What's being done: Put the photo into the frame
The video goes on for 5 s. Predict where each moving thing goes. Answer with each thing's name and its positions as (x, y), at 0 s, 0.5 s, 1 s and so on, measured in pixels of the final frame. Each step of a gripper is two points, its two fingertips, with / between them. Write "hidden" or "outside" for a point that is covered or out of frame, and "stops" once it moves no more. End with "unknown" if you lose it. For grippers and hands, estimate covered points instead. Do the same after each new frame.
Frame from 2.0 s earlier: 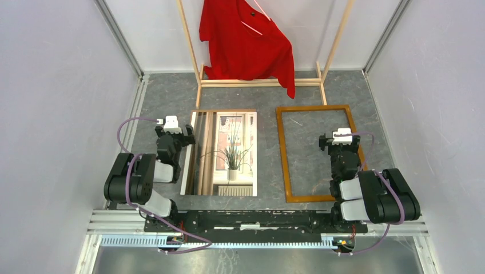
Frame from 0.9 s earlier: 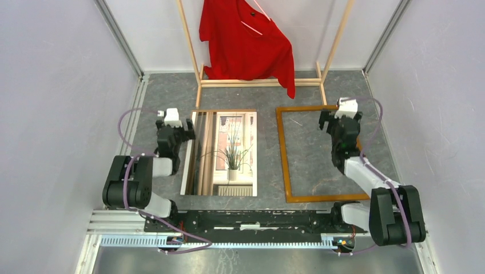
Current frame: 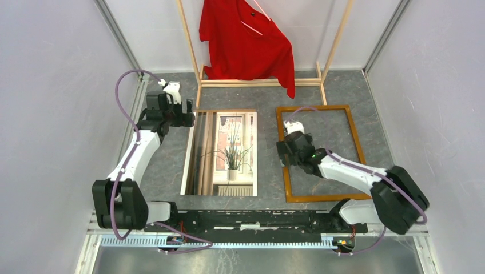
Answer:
wooden picture frame: (321, 152) (321, 152) (321, 152) (303, 144) (273, 131) (259, 126) (264, 123) (268, 120) (278, 127) (289, 136) (289, 136)
robot's left gripper: (174, 115)/(194, 117) (177, 119)/(196, 121) (178, 121)/(197, 123) (185, 120)/(203, 123) (190, 117)/(207, 121) (208, 109)/(224, 116) (222, 93)/(240, 100) (226, 88)/(246, 94) (234, 89)/(253, 95) (243, 90)/(262, 94) (207, 99)/(226, 99)
robot's right gripper: (284, 157)/(303, 152) (278, 160)/(292, 155) (282, 159)/(286, 158) (265, 141)/(269, 140) (248, 126)/(251, 126) (246, 124)/(248, 125) (253, 115)/(256, 118) (251, 94)/(266, 94) (252, 118)/(270, 111) (260, 135)/(277, 130) (255, 152)/(270, 147)

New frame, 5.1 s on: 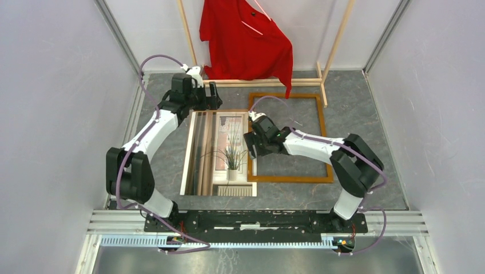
wooden picture frame: (289, 136) (289, 136) (273, 125) (262, 121) (253, 118) (246, 115) (252, 109) (261, 106) (274, 115) (289, 127) (294, 136)
robot's left gripper: (204, 102)/(222, 102) (201, 111)/(219, 111) (197, 113)/(216, 114) (197, 111)/(215, 112) (200, 109)/(218, 112) (219, 93)/(237, 96) (232, 85)/(251, 89) (235, 87)/(254, 91) (225, 96)/(244, 102) (214, 113)/(233, 120) (212, 116)/(230, 123)
robot's right gripper: (251, 154)/(266, 149) (246, 152)/(253, 150) (244, 147)/(249, 145) (226, 113)/(230, 114) (243, 115)/(245, 117) (257, 108)/(258, 110) (256, 95)/(266, 100) (262, 95)/(273, 95) (290, 105)/(294, 105) (321, 117)/(327, 117) (335, 142)/(340, 142)

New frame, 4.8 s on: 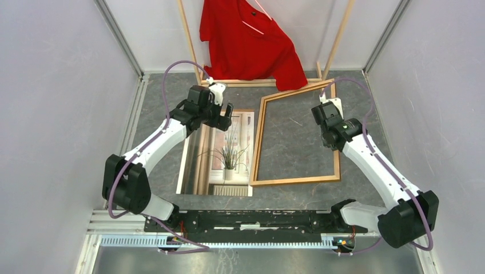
wooden picture frame: (296, 135) (290, 140) (283, 141) (283, 143) (283, 143) (283, 143) (291, 139) (288, 141) stops
photo of a potted plant: (217, 152) (211, 155) (206, 156) stops
clear glazing sheet: (217, 152) (211, 155) (206, 156) stops
robot's left gripper: (212, 115)/(231, 123) (211, 116)/(229, 124) (207, 118)/(225, 125) (199, 118)/(217, 124) (186, 120)/(204, 125) (156, 132)/(175, 136) (155, 140)/(173, 146) (152, 137)/(171, 142) (145, 126)/(165, 131) (134, 138)/(154, 142) (140, 152)/(159, 155)
robot's right gripper: (334, 141)/(339, 141) (329, 150)/(333, 149) (320, 151)/(324, 150) (317, 151)/(330, 147) (273, 134)/(289, 129) (239, 148)/(250, 142) (250, 146)/(260, 142) (242, 152)/(254, 147) (235, 146)/(248, 144) (229, 145)/(244, 140) (227, 157)/(242, 152)

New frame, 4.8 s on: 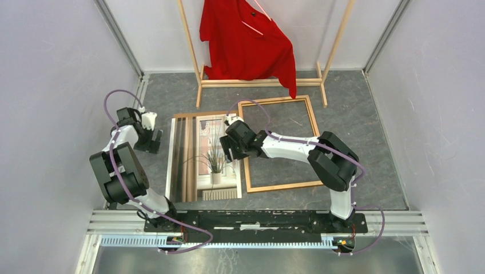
robot's left gripper: (137, 148)/(157, 152) (143, 150)/(162, 154) (149, 145)/(167, 149) (149, 143)/(168, 148) (148, 143)/(167, 147) (148, 143)/(167, 147) (148, 143)/(167, 147) (147, 144)/(166, 149) (150, 145)/(168, 150) stops
robot's right gripper: (227, 157)/(241, 152) (228, 159)/(243, 154) (225, 160)/(240, 157) (223, 163)/(237, 162) (217, 155)/(231, 156) (219, 159)/(229, 162) (216, 152)/(225, 156) (217, 153)/(230, 154) (224, 159)/(239, 160) (227, 154)/(239, 159) (222, 145)/(231, 152)

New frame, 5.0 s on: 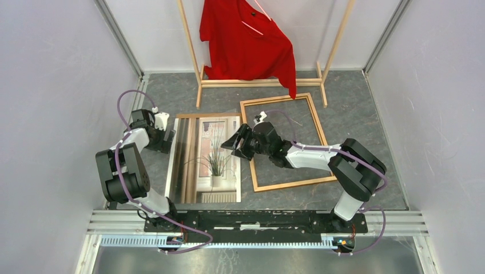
robot's right gripper: (222, 146)/(231, 153) (209, 133)/(224, 134) (216, 139)/(230, 137) (219, 138)/(233, 135) (238, 138)/(247, 138) (233, 140)/(247, 139) (232, 150)/(249, 146) (237, 153)/(254, 149) (230, 157)/(247, 156) (225, 148)/(240, 150) (226, 154)/(239, 157)

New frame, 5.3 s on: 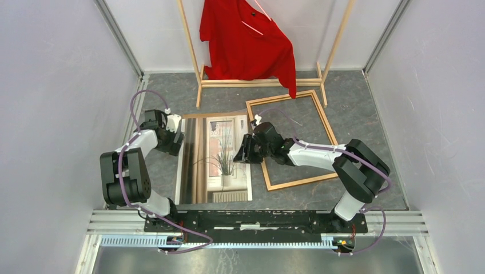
clear glazing sheet: (214, 155) (217, 154) (253, 134) (288, 136) (294, 139) stops
robot's left gripper: (160, 147)/(178, 153) (159, 148)/(177, 154) (142, 124)/(162, 131) (198, 127)/(213, 141) (211, 136)/(223, 151) (205, 133)/(218, 148) (206, 135)/(218, 149) (206, 135)/(219, 150) (207, 135)/(219, 150) (207, 135)/(219, 150) (206, 111)/(221, 127)
robot's right gripper: (234, 160)/(241, 161) (245, 150)/(245, 150) (281, 131)/(281, 131) (303, 159)/(314, 160) (307, 156)/(323, 161) (297, 145)/(308, 152) (295, 143)/(303, 149) (290, 150)/(296, 155) (281, 159)/(284, 166) (277, 159)/(278, 164) (285, 145)/(285, 145)

